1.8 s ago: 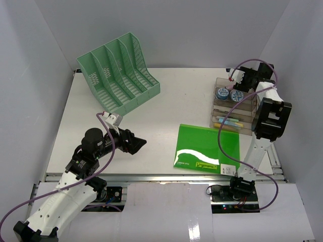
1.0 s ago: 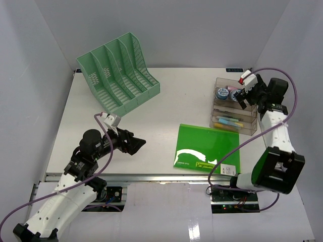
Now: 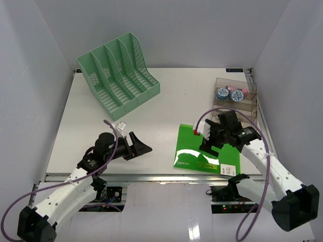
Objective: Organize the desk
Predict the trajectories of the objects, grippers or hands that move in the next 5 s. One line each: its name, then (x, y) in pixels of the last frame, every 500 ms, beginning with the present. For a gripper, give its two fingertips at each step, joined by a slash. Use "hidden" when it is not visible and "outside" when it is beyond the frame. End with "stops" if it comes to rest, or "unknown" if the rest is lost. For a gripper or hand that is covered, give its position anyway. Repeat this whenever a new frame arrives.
green plastic folder: (207, 150) (207, 150) (207, 150) (207, 150) (207, 149) (206, 149) (205, 150) (205, 150) (205, 149) (202, 153) (197, 154)
robot's left gripper: (143, 153)/(152, 149) (157, 157)/(167, 154) (163, 162)/(174, 157) (153, 163)/(163, 156) (150, 165)/(159, 156) (153, 167)/(162, 157) (160, 168)/(168, 157) (165, 167)/(172, 156) (150, 166)/(157, 155) (149, 166)/(157, 157) (148, 169)/(154, 160)
robot's right gripper: (205, 151)/(208, 133) (215, 156)/(215, 138) (192, 163)/(194, 146) (189, 173)/(190, 156) (189, 169)/(189, 160) (186, 168)/(186, 166) (180, 171)/(180, 168) (186, 178)/(183, 162) (187, 174)/(186, 161) (182, 173)/(181, 168) (172, 171)/(172, 170)

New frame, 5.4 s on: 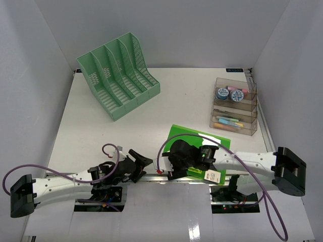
green plastic folder: (197, 154) (197, 154) (192, 152) (188, 150) stops
robot's left gripper: (145, 171)/(152, 160) (141, 164)/(148, 154) (138, 162)/(146, 153) (131, 162)/(139, 152) (130, 163)/(138, 151) (134, 164)/(141, 154) (142, 165)/(154, 158) (158, 167)/(167, 160) (163, 167)/(170, 159) (161, 172)/(169, 163) (164, 168)/(170, 159)
robot's right gripper: (173, 174)/(170, 161) (180, 178)/(178, 164) (177, 173)/(176, 166) (168, 168)/(167, 165) (166, 171)/(163, 155) (180, 171)/(177, 154) (191, 156)/(195, 139) (194, 154)/(196, 139) (188, 141)/(194, 129) (186, 138)/(193, 127) (186, 140)/(193, 131)

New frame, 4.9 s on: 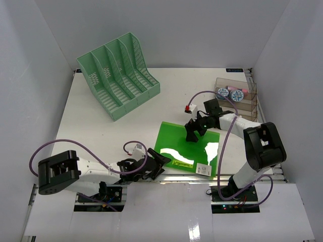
green plastic folder: (186, 149) (186, 149) (185, 148) (184, 147) (185, 146) (185, 144) (182, 139) (155, 119) (123, 95) (101, 66) (110, 61)
robot's left gripper: (163, 169)/(170, 159) (165, 165)/(170, 156) (161, 158)/(168, 152) (164, 152)/(169, 148) (166, 149)/(169, 147) (170, 146)/(171, 145) (166, 141)/(168, 140) (148, 129)/(150, 129) (118, 105)/(121, 105) (92, 79)/(96, 78) (106, 58)/(109, 57)
robot's right gripper: (186, 140)/(193, 130) (186, 140)/(191, 132) (185, 139)/(189, 133) (185, 140)/(188, 134) (185, 142)/(188, 136) (186, 144)/(190, 138) (194, 130)/(198, 122) (197, 131)/(200, 121) (196, 137)/(198, 128) stops

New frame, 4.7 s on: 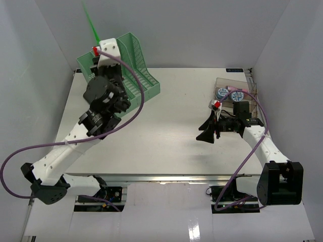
green plastic folder: (102, 54) (116, 65) (123, 67) (122, 66) (120, 64) (118, 63) (114, 65) (113, 65) (114, 64) (113, 59) (113, 60)
robot's left gripper: (99, 59)/(103, 59) (114, 63)/(116, 62) (118, 60)/(121, 59) (110, 59)/(113, 59) (110, 57)/(113, 57) (115, 55)/(118, 55) (116, 61)/(118, 61) (116, 62)/(119, 62) (116, 63)/(118, 62) (114, 58)/(116, 58) (113, 55)/(116, 54)

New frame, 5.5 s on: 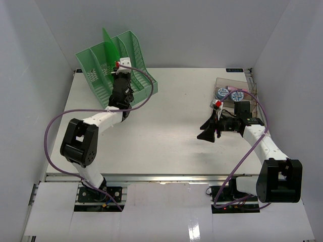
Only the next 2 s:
green plastic folder: (114, 65) (110, 70) (108, 73) stops
robot's left gripper: (117, 67)/(119, 67) (113, 74)/(130, 72) (121, 76)/(138, 78) (124, 130)/(135, 136) (122, 138)/(133, 144)
robot's right gripper: (197, 136)/(200, 128) (197, 136)/(200, 128) (201, 134)/(207, 123) (210, 124)/(223, 114) (215, 122)/(231, 114)

